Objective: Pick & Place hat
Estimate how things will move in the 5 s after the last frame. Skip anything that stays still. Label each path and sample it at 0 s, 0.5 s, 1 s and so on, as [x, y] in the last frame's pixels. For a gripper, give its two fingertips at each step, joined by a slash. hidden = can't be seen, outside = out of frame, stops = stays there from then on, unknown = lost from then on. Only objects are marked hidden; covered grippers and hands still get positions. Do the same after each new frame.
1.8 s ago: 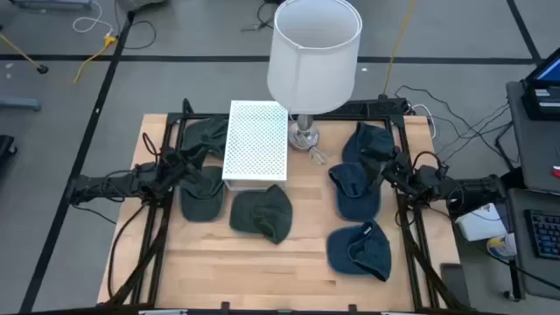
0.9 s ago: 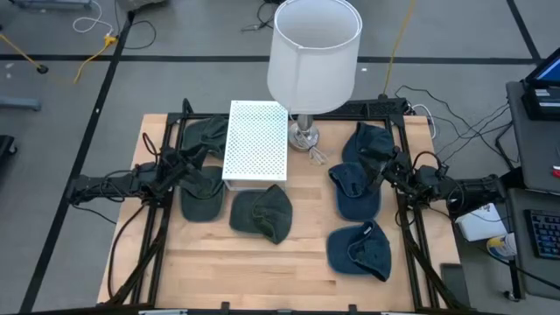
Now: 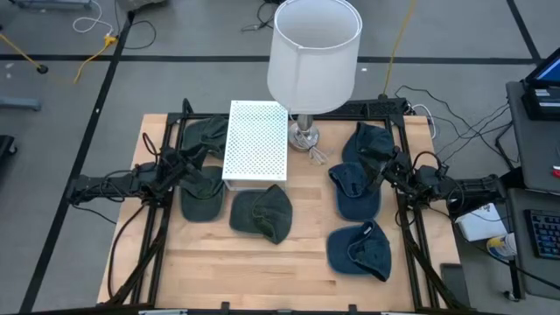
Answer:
robot's right gripper: [356, 159]/[363, 150] [356, 159]/[363, 150] [356, 159]/[363, 150] [361, 149]/[368, 141] [353, 148]/[362, 137] [353, 186]/[363, 177] [368, 204]/[378, 193] [373, 229]/[381, 216] [370, 257]/[376, 241] [366, 277]/[370, 259] [347, 284]/[347, 266]

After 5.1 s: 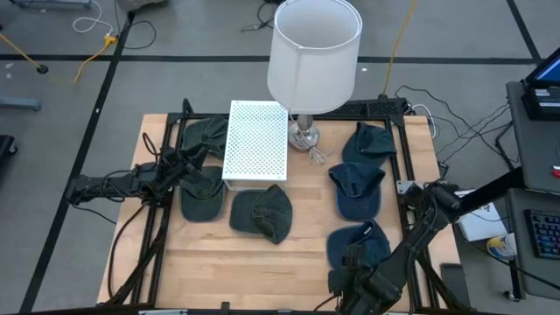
blue baseball cap: [360, 250] [360, 250] [360, 250] [358, 249] [350, 248] [331, 231] [308, 211] [285, 192] [277, 181] [273, 172] [277, 157]
robot's left gripper: [203, 145]/[209, 150] [203, 145]/[209, 150] [203, 145]/[209, 150] [203, 145]/[209, 150] [203, 145]/[209, 150] [203, 145]/[209, 150] [203, 145]/[209, 150] [206, 146]/[210, 152] [198, 139]/[200, 149] [208, 141]/[207, 156] [223, 173]/[220, 190]
robot's right gripper: [346, 283]/[345, 265] [353, 278]/[353, 261] [353, 272]/[353, 257] [350, 268]/[350, 267] [350, 261]/[350, 261] [333, 237]/[333, 236] [312, 211]/[312, 211] [299, 190]/[299, 190] [290, 180]/[290, 180] [294, 176]/[294, 176] [311, 162]/[311, 162]

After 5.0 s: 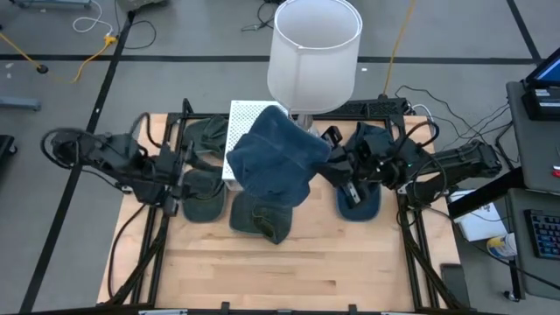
blue baseball cap: [277, 157] [279, 156] [283, 196] [277, 177] [281, 134] [281, 134] [281, 134] [277, 139] [267, 152] [256, 153] [245, 148]
robot's left gripper: [223, 173]/[220, 190] [241, 186]/[238, 205] [230, 170]/[232, 185] [217, 147]/[224, 158] [221, 149]/[228, 161] [239, 159]/[245, 170] [242, 151]/[250, 162] [244, 156]/[244, 157] [218, 146]/[218, 146] [208, 129]/[209, 129] [228, 122]/[228, 123]
robot's right gripper: [311, 162]/[311, 162] [313, 161]/[313, 161] [310, 175]/[309, 175] [303, 155]/[303, 155] [313, 125]/[313, 125] [312, 124]/[312, 124] [310, 126]/[310, 126] [309, 128]/[308, 127] [302, 147]/[299, 143] [294, 192]/[293, 181] [303, 206]/[300, 192]

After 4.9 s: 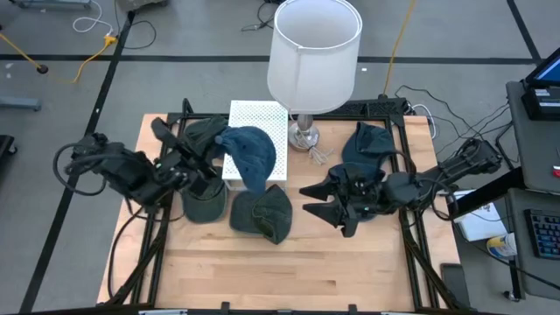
blue baseball cap: [248, 155] [233, 121] [219, 88] [234, 86] [243, 90] [253, 94] [260, 103] [263, 110] stops
robot's left gripper: [226, 125]/[226, 126] [220, 101]/[220, 101] [201, 61]/[202, 61] [215, 63]/[215, 63] [226, 74]/[226, 74] [239, 76]/[239, 76] [247, 95]/[247, 95] [251, 109]/[251, 109] [254, 117]/[254, 118] [250, 117]/[253, 125] [243, 128]/[246, 139]

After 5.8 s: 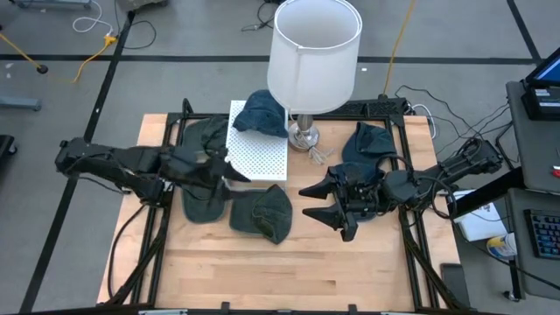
blue baseball cap: [357, 190] [357, 190] [357, 190] [357, 190] [357, 190] [357, 190] [357, 190] [357, 190] [358, 190] [360, 192] [348, 201]
robot's left gripper: [250, 182]/[248, 196] [247, 198]/[245, 213] [250, 207]/[249, 219] [250, 209]/[249, 222] [251, 206]/[251, 219] [251, 206]/[251, 220] [251, 214]/[250, 228] [251, 215]/[249, 228] stops
robot's right gripper: [302, 211]/[299, 194] [304, 221]/[299, 204] [301, 216]/[303, 206] [321, 211]/[332, 207] [325, 203]/[339, 199] [335, 201]/[350, 197] [335, 205]/[349, 202] [341, 205]/[353, 202] [346, 204]/[348, 204] [352, 210]/[353, 210] [355, 215]/[355, 215]

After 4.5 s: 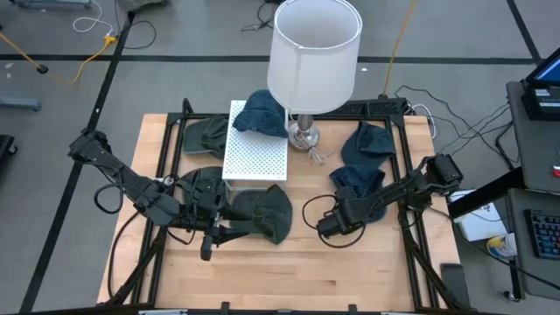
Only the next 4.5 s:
blue baseball cap: [360, 192] [348, 201] [332, 197] [310, 197] [298, 202] [291, 190] [264, 194] [254, 186] [246, 197] [244, 200]
robot's left gripper: [251, 219]/[249, 233] [251, 218]/[249, 233] [251, 218]/[249, 232] [251, 217]/[249, 231] [251, 209]/[250, 223] [237, 198]/[235, 215] [213, 183]/[212, 202] [206, 176]/[210, 194] [198, 165]/[207, 178] [192, 157]/[204, 167]
robot's right gripper: [352, 210]/[353, 210] [355, 215]/[355, 215] [348, 211]/[349, 211] [338, 213]/[338, 212] [334, 218]/[334, 217] [329, 212]/[328, 211] [312, 211]/[312, 211] [306, 199]/[306, 199] [294, 206]/[293, 206] [294, 205]/[293, 205]

